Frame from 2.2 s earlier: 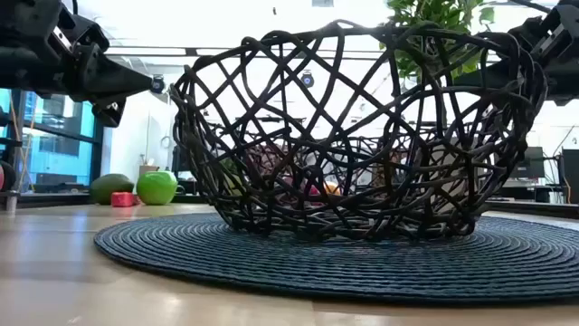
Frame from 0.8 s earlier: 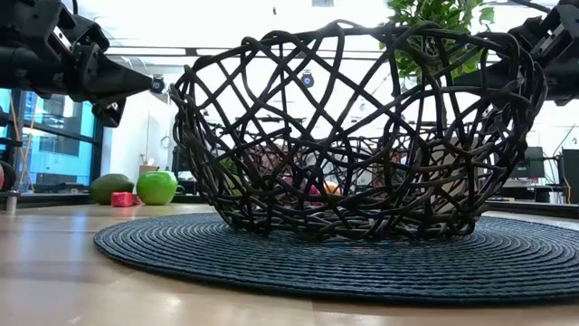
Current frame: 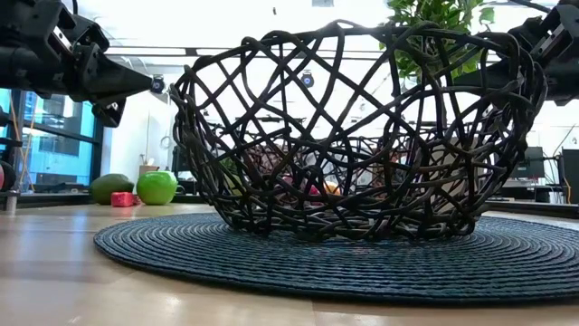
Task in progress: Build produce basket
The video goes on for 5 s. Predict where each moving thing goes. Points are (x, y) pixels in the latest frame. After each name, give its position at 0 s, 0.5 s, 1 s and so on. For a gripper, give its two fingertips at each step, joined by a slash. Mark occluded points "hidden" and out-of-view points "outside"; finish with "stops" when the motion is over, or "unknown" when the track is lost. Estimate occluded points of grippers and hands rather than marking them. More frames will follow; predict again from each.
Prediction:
robot's right gripper: (444, 97)/(444, 97) (444, 97)/(444, 97) (444, 97)/(444, 97) (449, 32)/(449, 32) outside outside (515, 22)/(553, 47) outside outside outside outside

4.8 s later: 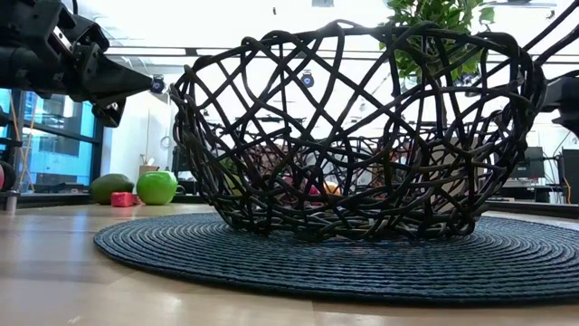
bunch of purple onions: hidden hidden hidden (567, 150) (550, 73) (516, 11) (418, 9) (421, 36) (431, 45) (412, 54) (401, 67)
robot's right gripper: outside outside outside (549, 137)/outside (485, 20)/(500, 39) outside outside outside outside (341, 33)/(321, 39) (352, 46)/(328, 47)

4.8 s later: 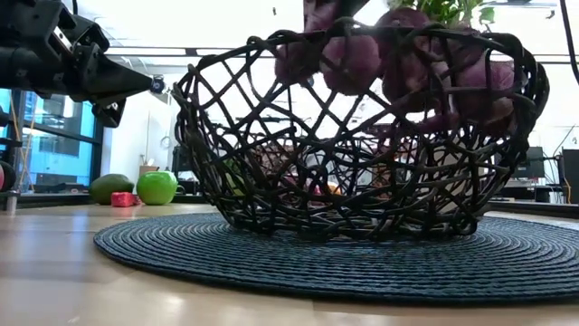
bunch of purple onions: (405, 72) (395, 58) (389, 55) (397, 95) (398, 124) (393, 132) (377, 144) (373, 147) stops
black woven basket: (361, 132) (368, 133) (374, 134) (379, 135) (384, 137) stops
round dark placemat: (358, 254) (363, 254) (367, 254) (372, 252) (381, 251) stops
robot's right gripper: (342, 60)/(320, 62) outside outside/(299, 1) (365, 77)/(333, 81) (375, 119)/(343, 124) (363, 124)/(333, 131) (368, 121)/(331, 133) (370, 117)/(330, 125) (350, 78)/(338, 96) (364, 6)/(372, 40) outside/(374, 30)

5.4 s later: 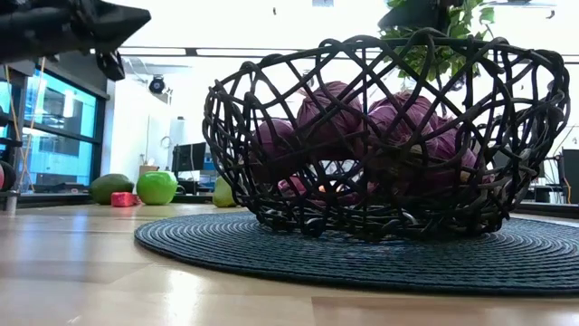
robot's left gripper: (150, 14)/(150, 14) (168, 21)/(168, 20) (171, 27)/(171, 26) (171, 27)/(171, 27) (172, 28)/(172, 27) (172, 28)/(172, 28) (189, 10)/outside (182, 18)/outside (159, 66)/(180, 58) (116, 138)/(146, 138) (107, 175)/(140, 174)
robot's right gripper: (367, 6)/(371, 35) (394, 40)/(395, 55) (399, 18)/(399, 19) (404, 44)/(404, 44) (436, 61)/(436, 62) (439, 71)/(439, 71) (439, 70)/(439, 70) (439, 69)/(439, 69) (439, 71)/(439, 71) (439, 74)/(439, 74) (439, 76)/(439, 76)

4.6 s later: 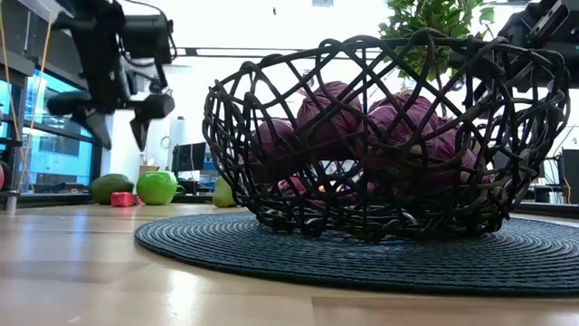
robot's left gripper: (112, 148)/(143, 148) (111, 178)/(143, 177) (117, 175)/(147, 174) (120, 176)/(150, 176) (124, 170)/(156, 169) (130, 160)/(167, 155) (148, 153)/(184, 143) (148, 159)/(184, 158) (147, 152)/(183, 153) (152, 155)/(175, 155) (150, 162)/(168, 163)

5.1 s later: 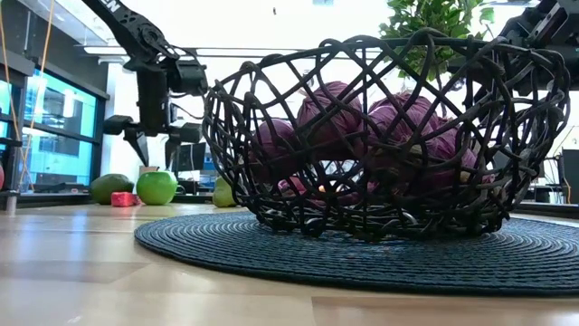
green apple: (157, 187) (157, 187) (157, 187) (154, 187) (152, 187) (154, 187) (160, 183) (186, 133) hidden hidden hidden
robot's left gripper: (147, 162)/(166, 163) (151, 165)/(169, 166) (151, 165)/(169, 165) (155, 165)/(163, 165) (151, 164)/(158, 165) (154, 165)/(155, 165) (156, 160)/(156, 160) (177, 111)/(177, 111) (233, 29)/(233, 29) outside outside
robot's right gripper: (439, 81)/(439, 81) (439, 81)/(439, 81) (439, 81)/(439, 81) (439, 81)/(439, 81) (439, 81)/(439, 81) (439, 81)/(439, 81) (439, 81)/(439, 81) (439, 81)/(439, 81) (439, 81)/(439, 81) (442, 51)/(442, 51) (440, 15)/(440, 15)

